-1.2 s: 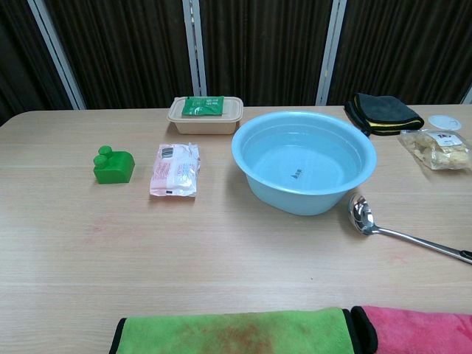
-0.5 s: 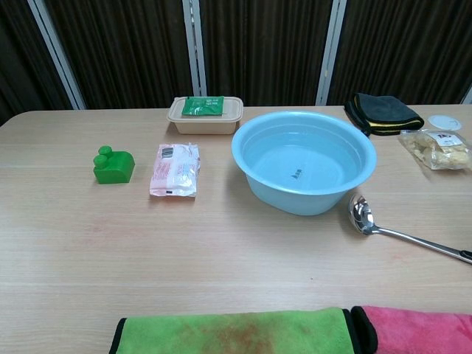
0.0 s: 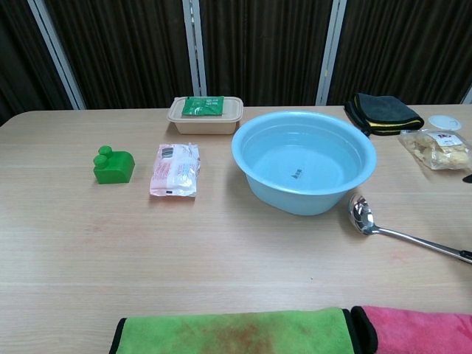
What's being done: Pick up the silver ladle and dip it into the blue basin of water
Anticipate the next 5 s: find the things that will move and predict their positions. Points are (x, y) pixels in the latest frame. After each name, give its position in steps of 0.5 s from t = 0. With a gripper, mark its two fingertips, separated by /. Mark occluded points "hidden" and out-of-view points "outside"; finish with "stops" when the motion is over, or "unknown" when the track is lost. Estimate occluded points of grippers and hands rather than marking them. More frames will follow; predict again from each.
silver ladle: (414, 237) (414, 237) (414, 237) (414, 237) (414, 237) (414, 237) (415, 240) (420, 255) (428, 263) (434, 259) (443, 253)
gripper with orange fingertips: (471, 230)/(471, 263) (464, 229)/(471, 264) (460, 227)/(471, 259) (452, 233)/(471, 260) (443, 236)/(465, 258) (437, 238)/(458, 259) (439, 244)/(455, 261) (449, 251)/(456, 263) (462, 249)/(465, 259) (470, 238)/(471, 247) (471, 222)/(471, 231)

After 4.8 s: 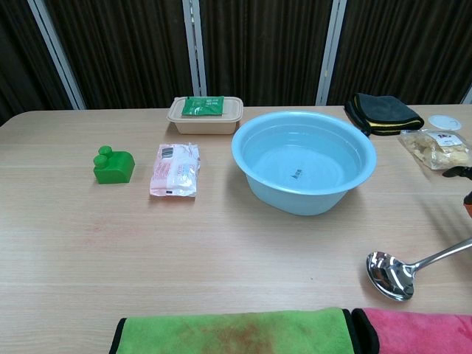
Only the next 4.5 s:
silver ladle: (437, 257) (453, 247) (465, 203) (437, 149) (385, 128) (362, 136) (347, 153) (340, 150) (343, 128) (352, 114)
gripper with orange fingertips: (471, 229)/(471, 238) (471, 206)/(471, 215) (471, 159)/(471, 168) (463, 112)/(464, 121) (419, 99)/(424, 108) (386, 114)/(390, 123) (370, 136)/(375, 146) (361, 134)/(366, 143) (365, 109)/(370, 119) (374, 94)/(379, 105)

